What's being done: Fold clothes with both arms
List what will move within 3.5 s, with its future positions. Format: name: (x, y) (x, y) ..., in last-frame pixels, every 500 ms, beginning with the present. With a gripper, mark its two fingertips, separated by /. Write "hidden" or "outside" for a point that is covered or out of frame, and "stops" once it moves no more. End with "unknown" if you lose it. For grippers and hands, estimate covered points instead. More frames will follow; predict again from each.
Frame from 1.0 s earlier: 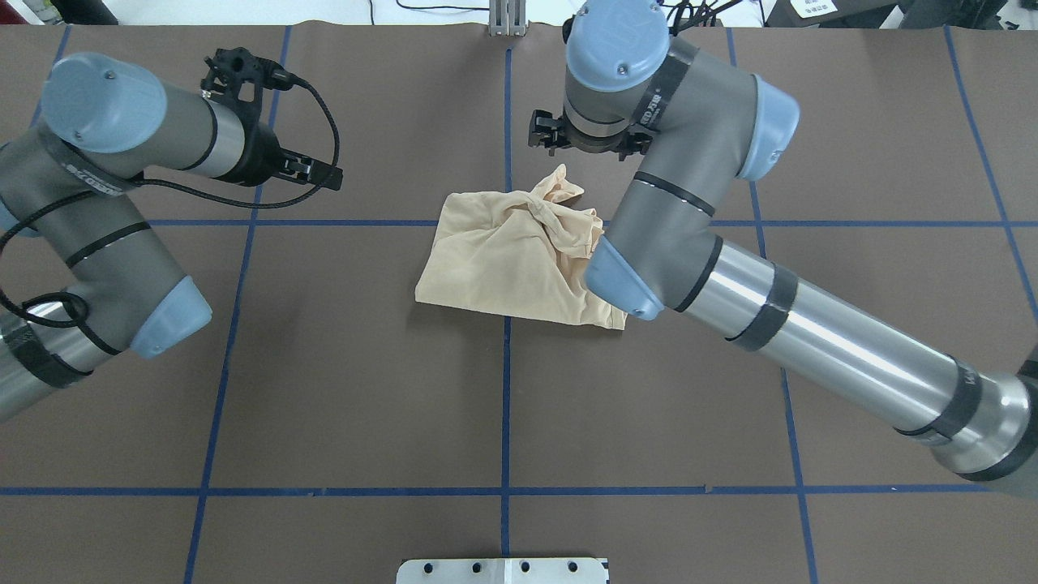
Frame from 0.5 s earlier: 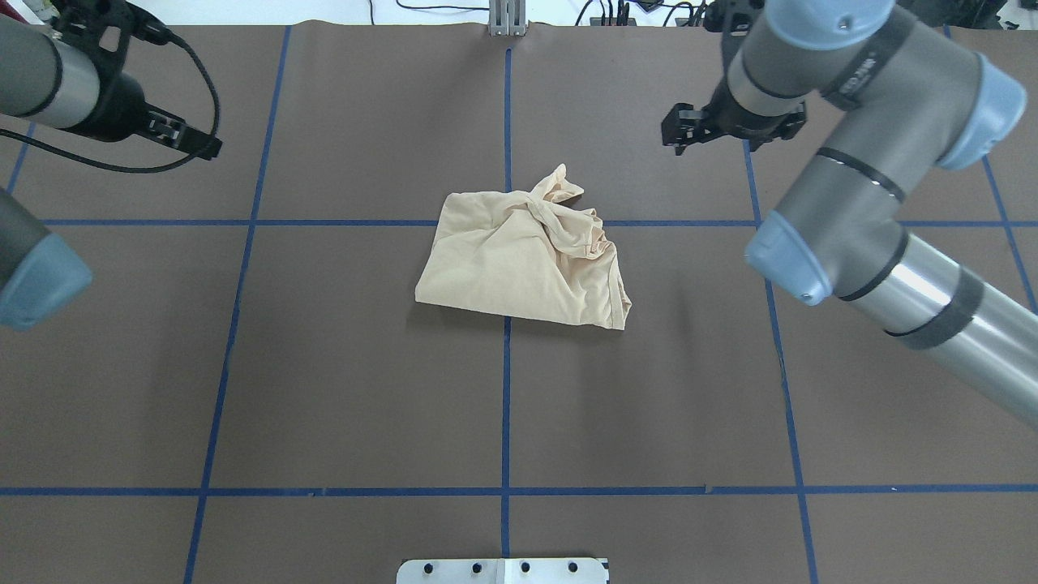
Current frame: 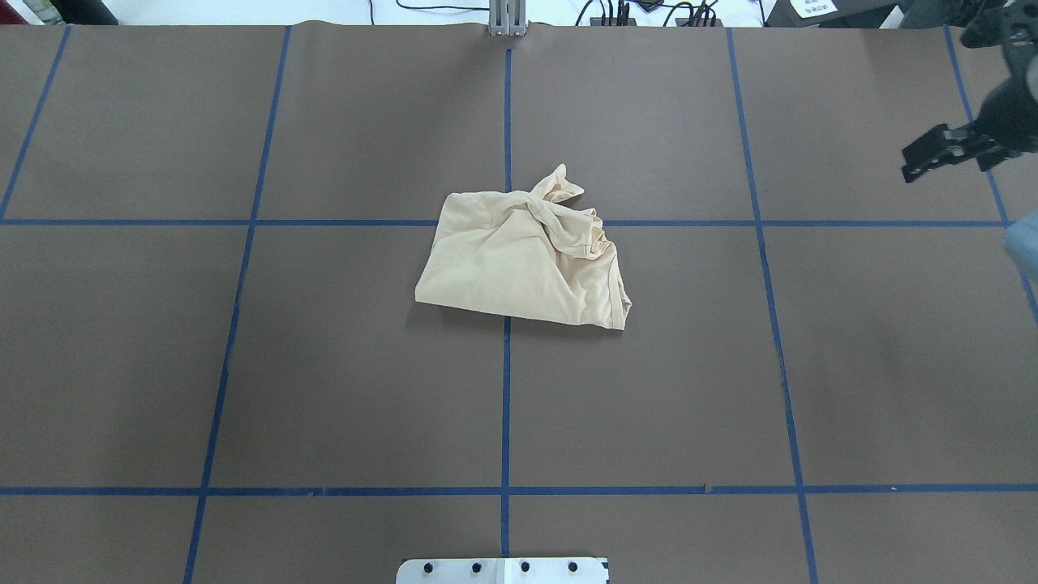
robot's right gripper: (918, 180)/(988, 168) outside outside outside stops

